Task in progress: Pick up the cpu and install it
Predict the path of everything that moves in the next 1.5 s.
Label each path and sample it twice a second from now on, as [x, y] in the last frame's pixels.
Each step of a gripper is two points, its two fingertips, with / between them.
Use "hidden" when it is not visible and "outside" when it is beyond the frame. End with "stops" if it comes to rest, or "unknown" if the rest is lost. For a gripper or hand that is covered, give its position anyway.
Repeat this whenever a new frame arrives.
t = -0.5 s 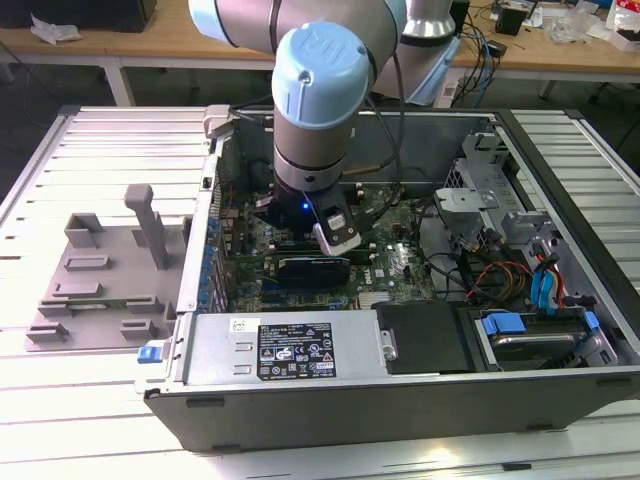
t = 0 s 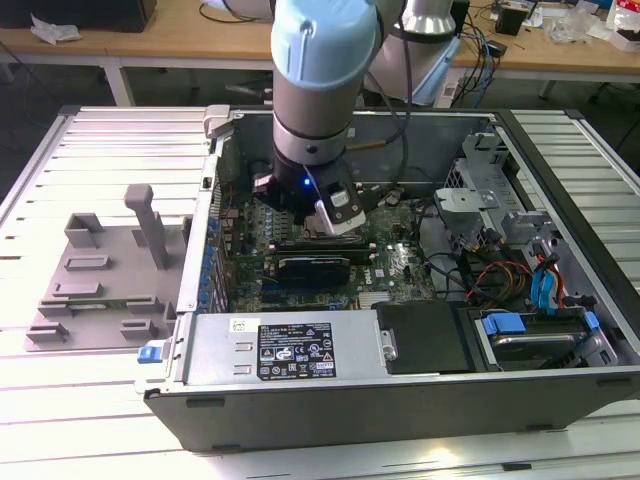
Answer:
gripper: [300, 224]/[300, 224] [302, 215]/[302, 215] [320, 217]/[320, 217] [331, 212]/[330, 212]

